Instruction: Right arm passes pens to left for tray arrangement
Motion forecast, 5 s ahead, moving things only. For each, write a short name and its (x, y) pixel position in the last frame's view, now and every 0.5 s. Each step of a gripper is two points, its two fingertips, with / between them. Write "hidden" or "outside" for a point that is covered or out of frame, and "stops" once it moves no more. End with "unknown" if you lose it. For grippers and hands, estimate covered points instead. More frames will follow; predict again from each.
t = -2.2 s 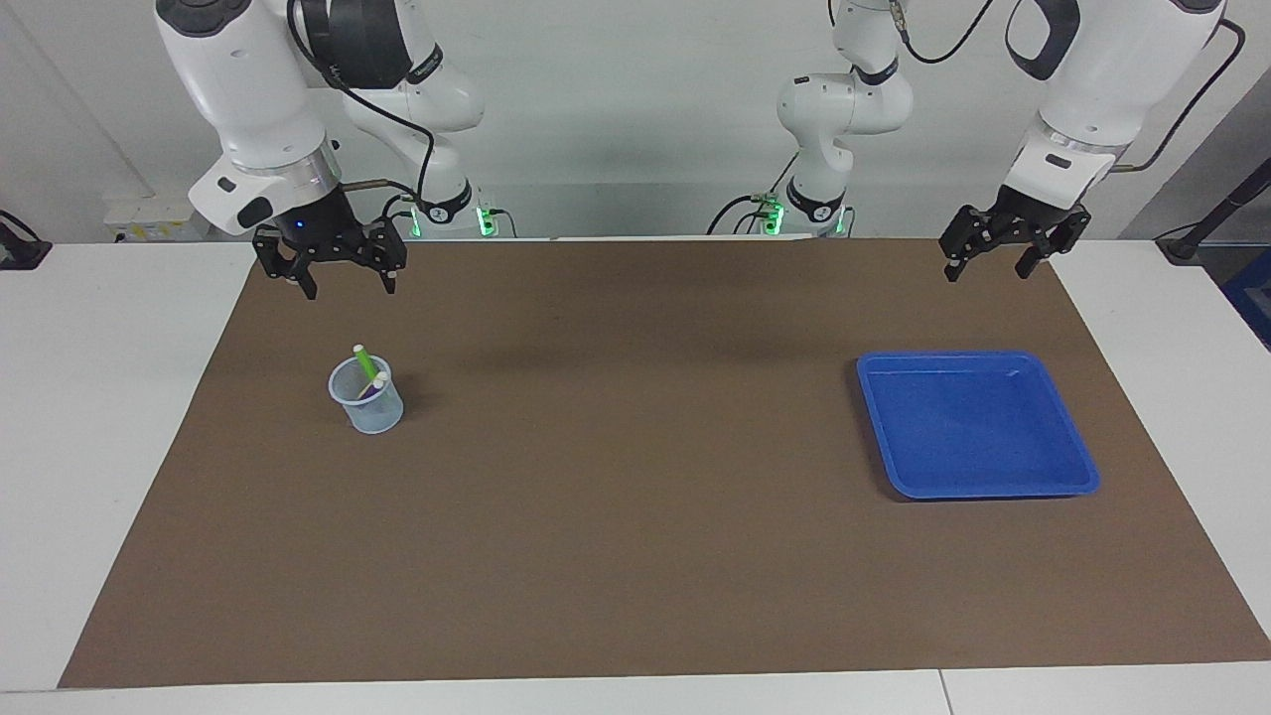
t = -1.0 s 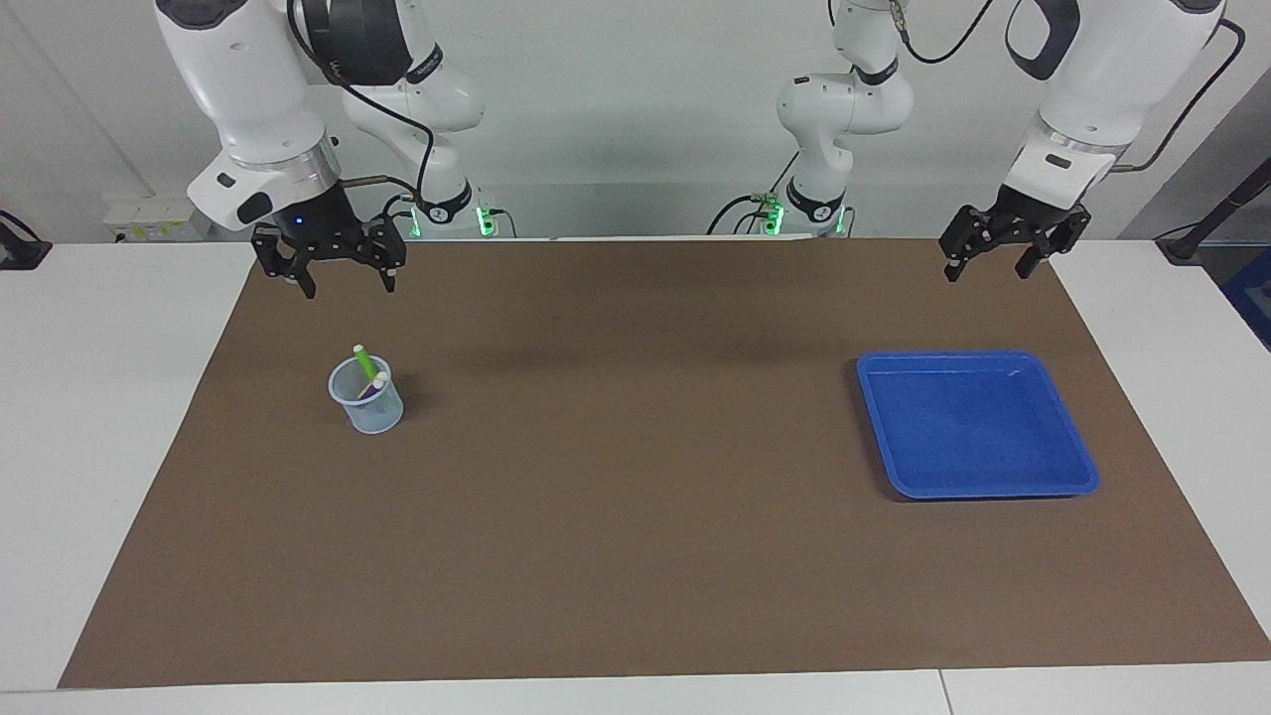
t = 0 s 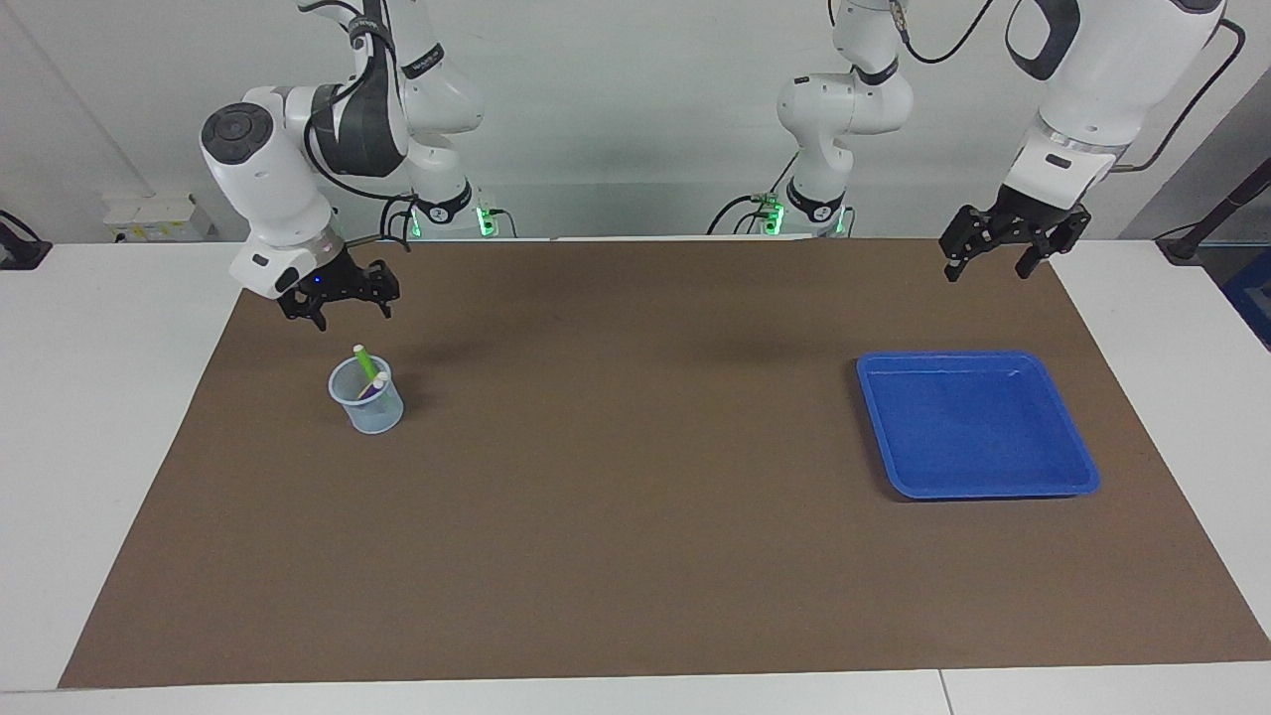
green pen: (371, 381) (371, 381) (371, 381) (371, 381) (371, 381) (371, 381) (369, 381) (372, 369) (380, 342) (427, 323) (521, 323)
robot's left gripper: (955, 276)/(1020, 272) (956, 276)/(1022, 272) (956, 276)/(1022, 272) (956, 275)/(1022, 272) (956, 275)/(1022, 272) (957, 275)/(1023, 272) (957, 275)/(1023, 272) (957, 275)/(1023, 272) (957, 276)/(1023, 272) (915, 299)/(964, 294) (852, 307)/(884, 302)
robot's right gripper: (325, 325)/(386, 314) (329, 339)/(377, 328) (338, 348)/(375, 340) (340, 354)/(376, 346) (343, 356)/(374, 349) (348, 356)/(370, 351) (354, 355)/(365, 352) (350, 348)/(361, 345) (351, 309)/(363, 306) (405, 282)/(417, 280) (497, 289)/(508, 288)

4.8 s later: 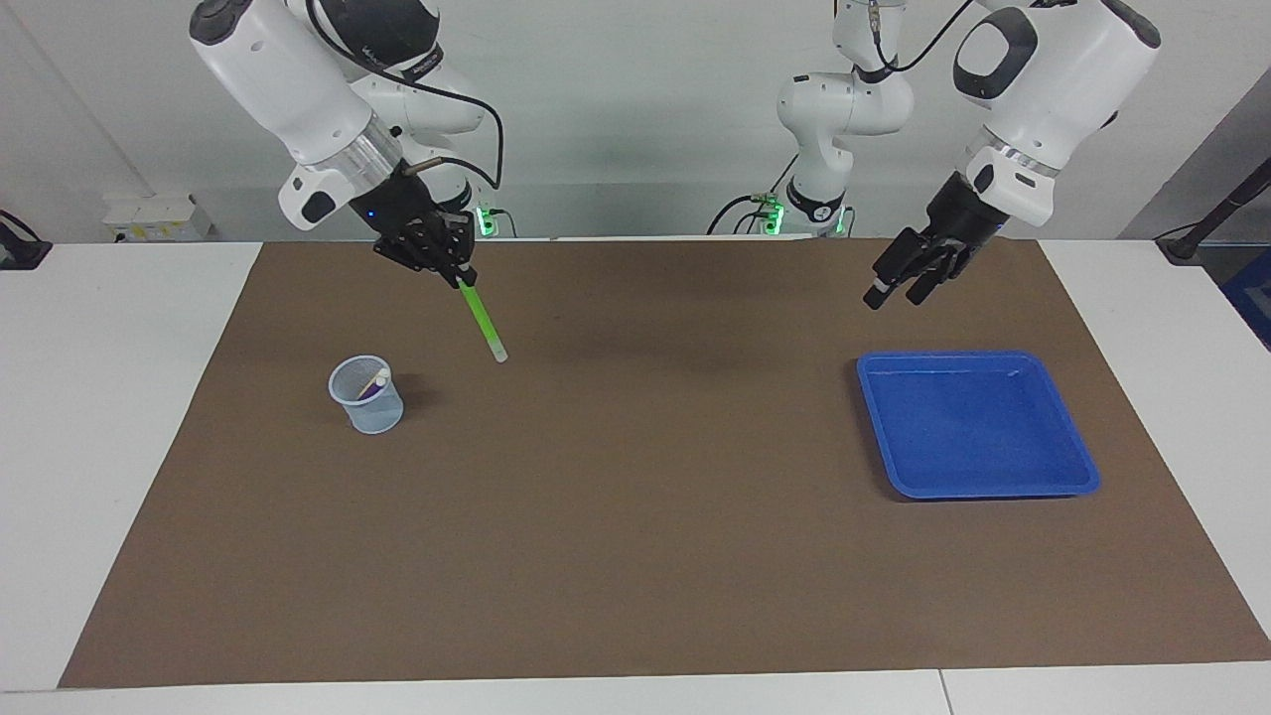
green pen: (485, 322) (586, 326) (633, 335) (654, 343) (662, 351) (663, 352) (663, 352) (662, 351) (659, 349) (653, 346) (642, 335)
robot's left gripper: (874, 304)/(912, 300) (811, 313)/(828, 304) (786, 328)/(780, 318) (727, 334)/(724, 321) (701, 346)/(693, 326) (675, 344)/(664, 321) (660, 357)/(651, 335) (658, 356)/(653, 344) (656, 354)/(653, 349) (646, 350)/(645, 346) (631, 340)/(632, 337)
robot's right gripper: (461, 283)/(472, 281) (565, 283)/(575, 282) (608, 286)/(616, 286) (647, 308)/(655, 308) (646, 310)/(654, 310) (645, 310)/(653, 310) (644, 310)/(652, 311) (644, 311)/(652, 311) (642, 311)/(650, 312) (636, 310)/(653, 311) (568, 306)/(612, 308)

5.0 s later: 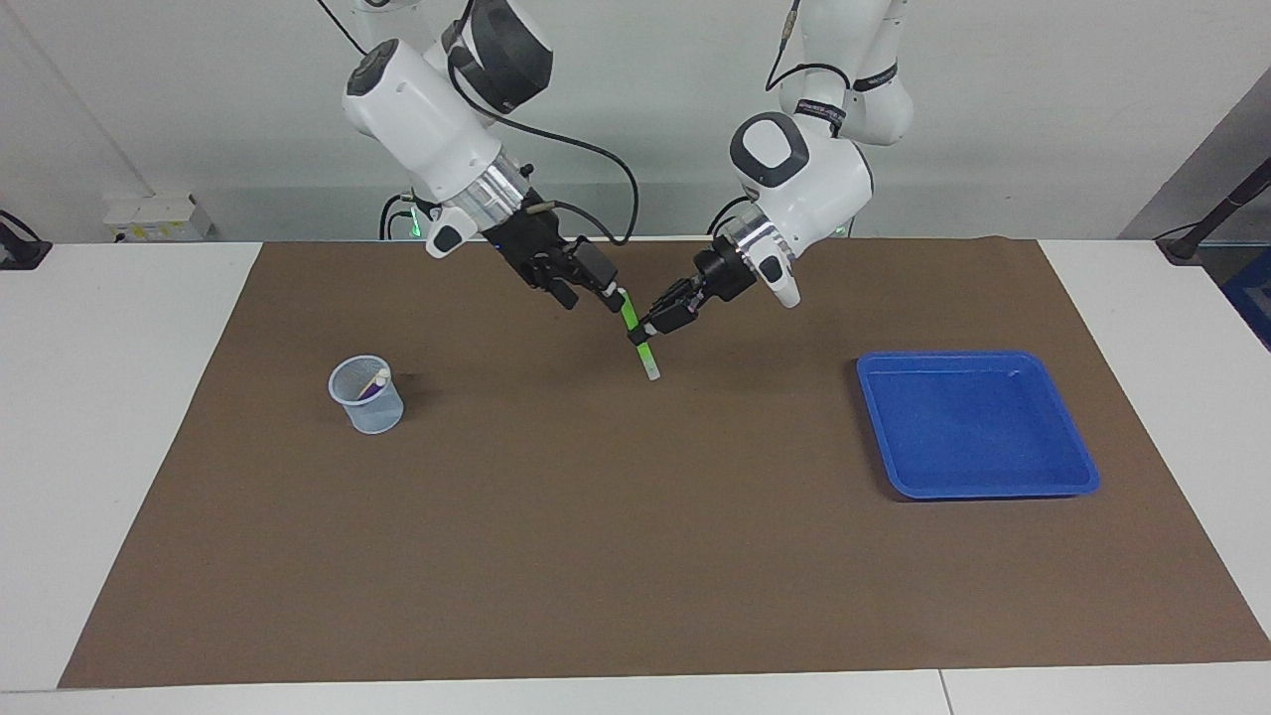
green pen: (639, 336) (674, 330) (759, 332) (853, 338) (905, 351) (928, 372) (925, 400) (924, 415) (914, 415) stops
yellow pen: (371, 389) (371, 389) (371, 389) (371, 389) (371, 389) (371, 389) (371, 389) (371, 389) (375, 385) (373, 366) (351, 322)
robot's left gripper: (632, 341)/(633, 337) (665, 337)/(669, 334) (750, 336)/(757, 335) (854, 342)/(863, 343) (904, 346)/(915, 347) (923, 373)/(933, 374) (919, 402)/(929, 403) (916, 420)/(926, 421) (907, 419)/(916, 420) (899, 420)/(908, 420) (886, 418)/(918, 420)
robot's right gripper: (577, 305)/(620, 307) (465, 323)/(525, 320) (387, 341)/(444, 335) (378, 351)/(421, 348) (368, 361)/(411, 358) (375, 373)/(413, 371) (368, 377)/(399, 375) (369, 377)/(394, 376) (372, 377)/(386, 376) (363, 356)/(376, 355) (338, 307)/(352, 305)

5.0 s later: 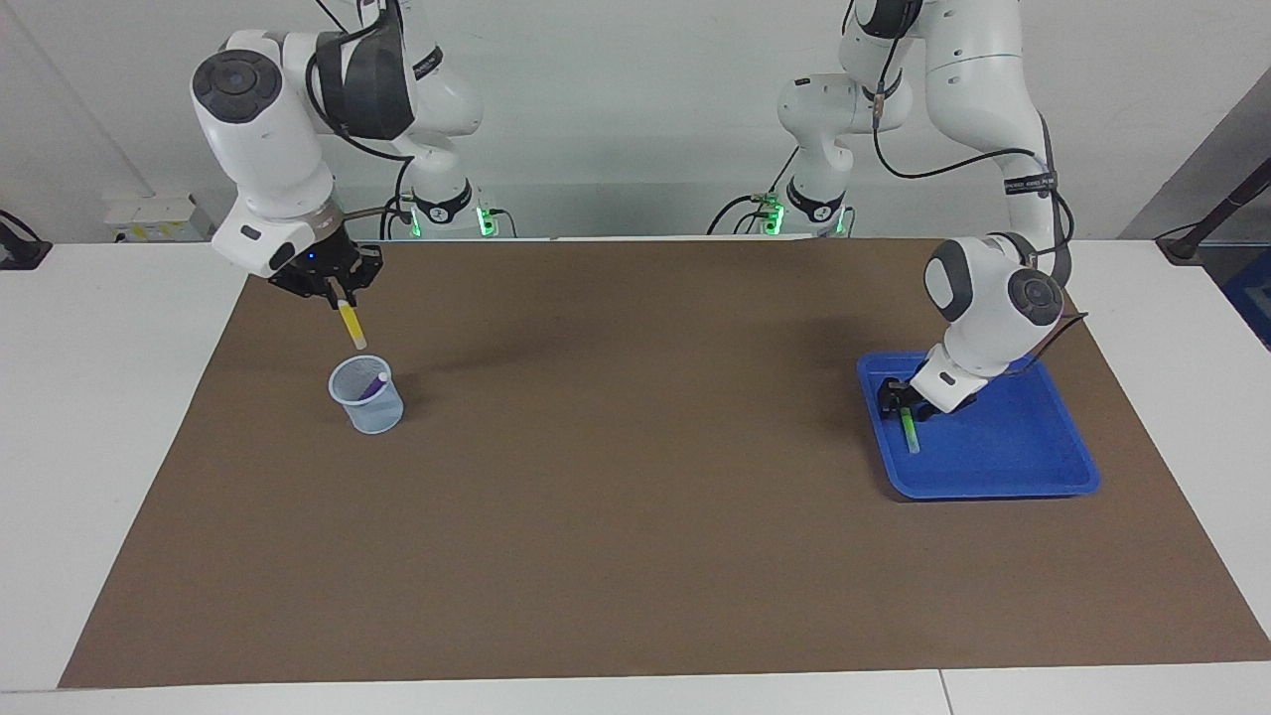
yellow pen: (350, 320) (378, 304) (461, 300) (537, 303) (589, 318) (619, 320) (640, 324) (649, 326) stops
robot's left gripper: (885, 417)/(919, 419) (886, 417)/(932, 418) (887, 415)/(927, 410) (871, 402)/(897, 388) (840, 389)/(852, 366) (801, 399)/(794, 366) (782, 399)/(757, 363) (724, 378)/(697, 342) (698, 364)/(666, 328) (676, 355)/(656, 329) (663, 348)/(646, 324)
robot's right gripper: (337, 304)/(351, 302) (364, 282)/(379, 279) (446, 276)/(459, 274) (516, 279)/(528, 278) (572, 291)/(582, 290) (598, 293)/(606, 293) (615, 300)/(622, 299) (627, 300)/(634, 300) stops

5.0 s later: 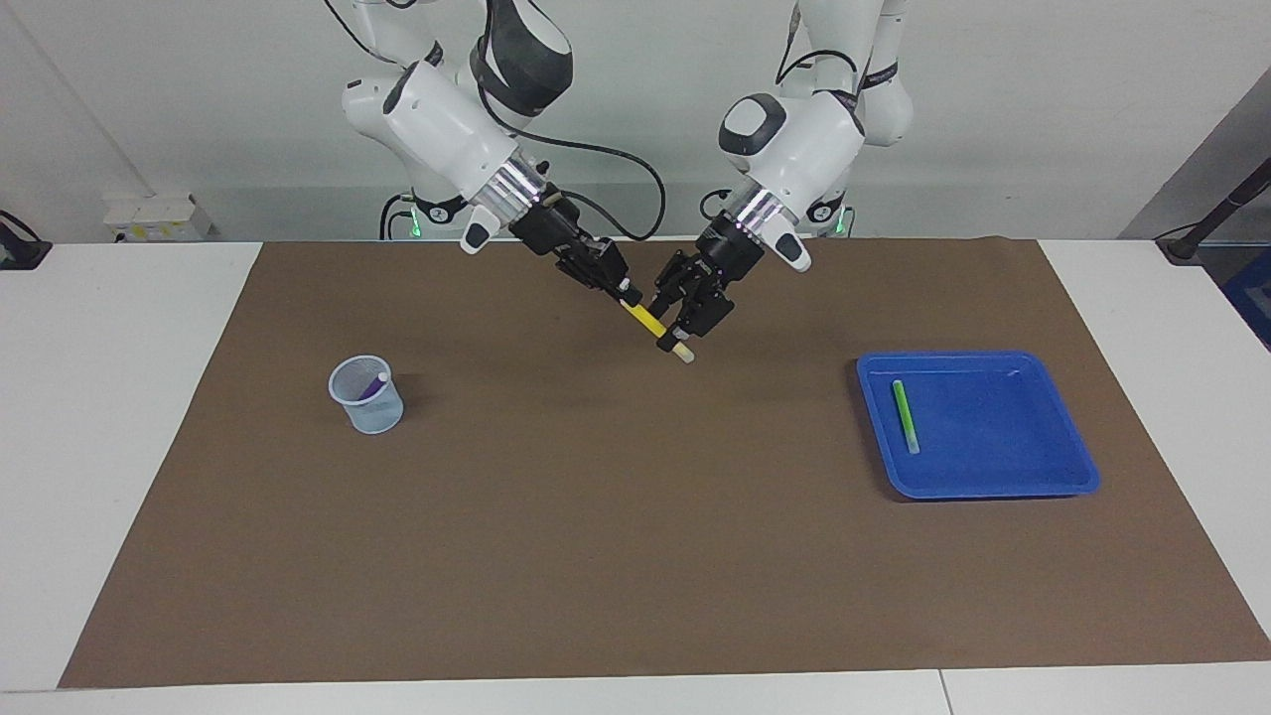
yellow pen: (655, 328) (652, 331) (651, 330) (655, 326) (673, 324) (736, 322) (815, 317) (878, 318) (924, 332) (952, 359) (950, 393)
robot's left gripper: (663, 348)/(646, 324) (651, 341)/(647, 334) (650, 341)/(647, 334) (648, 333)/(645, 326) (663, 333)/(661, 327) (726, 328)/(728, 323) (800, 320)/(807, 318) (871, 321)/(880, 320) (915, 335)/(925, 335) (943, 359)/(953, 360) (942, 394)/(952, 394)
robot's right gripper: (631, 302)/(638, 302) (629, 306)/(636, 305) (629, 306)/(635, 306) (619, 306)/(636, 305) (513, 308)/(565, 301) (420, 329)/(483, 318) (378, 354)/(426, 343) (362, 373)/(407, 365) (366, 382)/(410, 373) (364, 384)/(401, 377) (355, 384)/(391, 378)

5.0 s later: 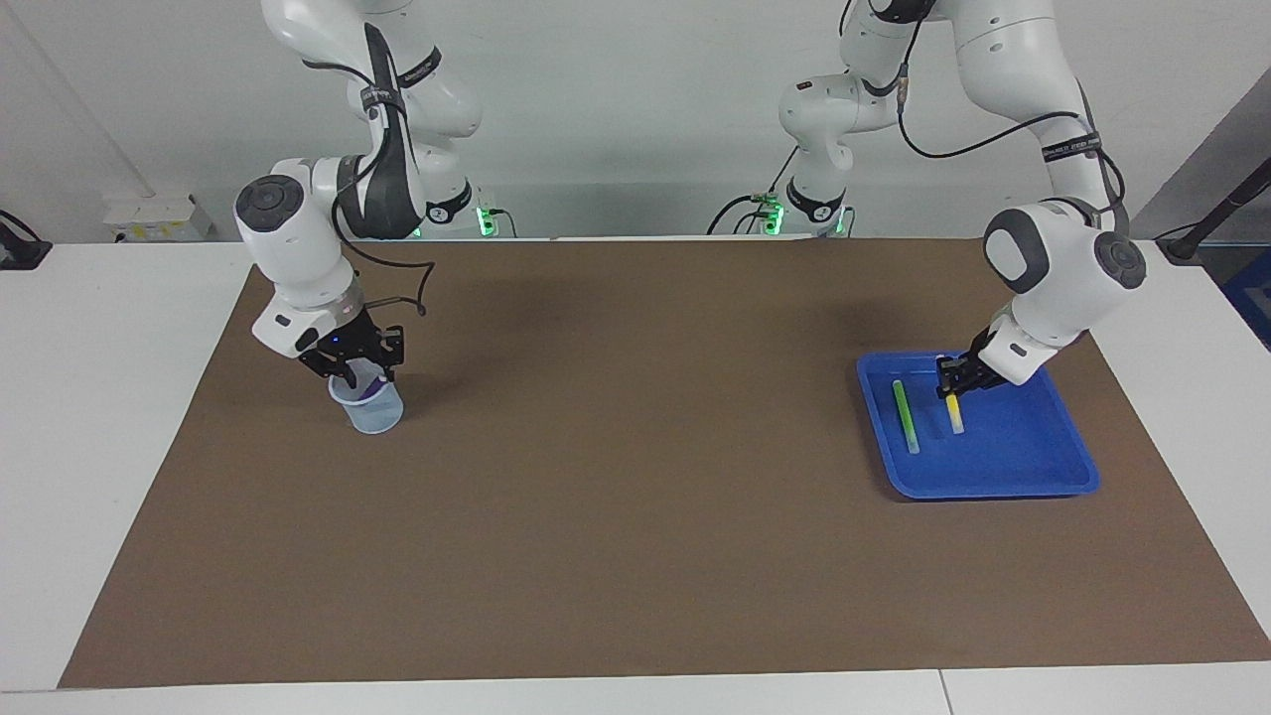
yellow pen: (949, 395) (951, 413) (953, 417) (961, 417) stops
purple pen: (371, 389) (371, 389) (371, 389) (371, 389) (371, 389) (371, 389) (368, 391) (360, 391) (354, 371) (364, 341) (401, 330)
robot's left gripper: (942, 396)/(952, 396) (941, 417)/(951, 417) (945, 418)/(954, 419) (934, 419)/(973, 420) (941, 417)/(980, 417) (940, 411)/(981, 408) (927, 405)/(965, 397) (907, 383)/(940, 371) (892, 368)/(917, 353) (875, 364)/(893, 347) (859, 359)/(873, 341)
robot's right gripper: (355, 384)/(391, 378) (358, 384)/(389, 378) (359, 384)/(388, 379) (357, 389)/(389, 384) (360, 391)/(390, 386) (366, 391)/(386, 387) (365, 392)/(378, 389) (349, 392)/(361, 389) (338, 370)/(350, 368) (346, 335)/(360, 331) (414, 319)/(427, 316)

